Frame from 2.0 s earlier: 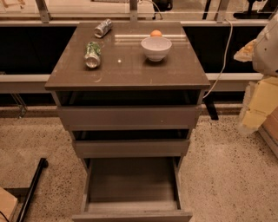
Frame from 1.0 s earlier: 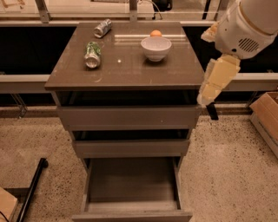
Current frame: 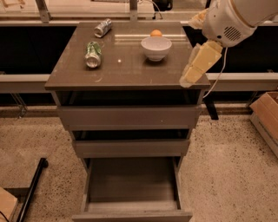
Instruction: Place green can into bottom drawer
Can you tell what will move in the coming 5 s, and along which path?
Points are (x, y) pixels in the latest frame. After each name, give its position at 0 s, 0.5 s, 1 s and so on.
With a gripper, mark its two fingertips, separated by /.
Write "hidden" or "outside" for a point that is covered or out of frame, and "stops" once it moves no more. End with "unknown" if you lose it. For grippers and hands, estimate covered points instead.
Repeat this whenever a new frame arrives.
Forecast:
robot gripper: (184, 85)/(190, 24) (155, 89)/(171, 38) (125, 86)/(145, 47) (112, 75)/(137, 46) (109, 72)/(135, 46) (98, 71)/(125, 47) (85, 69)/(112, 48) (77, 68)/(103, 47) (73, 65)/(97, 46) (72, 63)/(94, 46) (76, 61)/(92, 48)

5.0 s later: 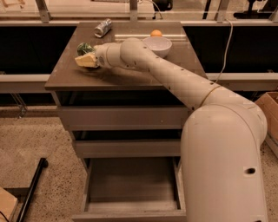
green can: (88, 55) (93, 53) (100, 47) (107, 51) (113, 65) (117, 95) (122, 124) (123, 137) (121, 140) (125, 153) (129, 166)
robot gripper: (76, 61)/(92, 48) (85, 58)/(97, 47) (96, 53)/(108, 41) (105, 58)/(116, 41) (113, 72)/(120, 54) (119, 100)/(122, 83) (124, 127)/(126, 113) (123, 138)/(126, 126) (121, 140)/(124, 128) (124, 154)/(129, 142) (127, 168)/(134, 156)

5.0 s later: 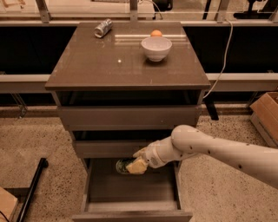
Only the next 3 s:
green can: (129, 166) (129, 170) (129, 173) (128, 177) (127, 181) (126, 185) (126, 187)
robot gripper: (127, 168)/(134, 156) (127, 171)/(133, 160) (126, 175)/(133, 163) (126, 179)/(132, 168) (125, 183)/(131, 172) (124, 186)/(129, 176) (125, 187)/(129, 178)

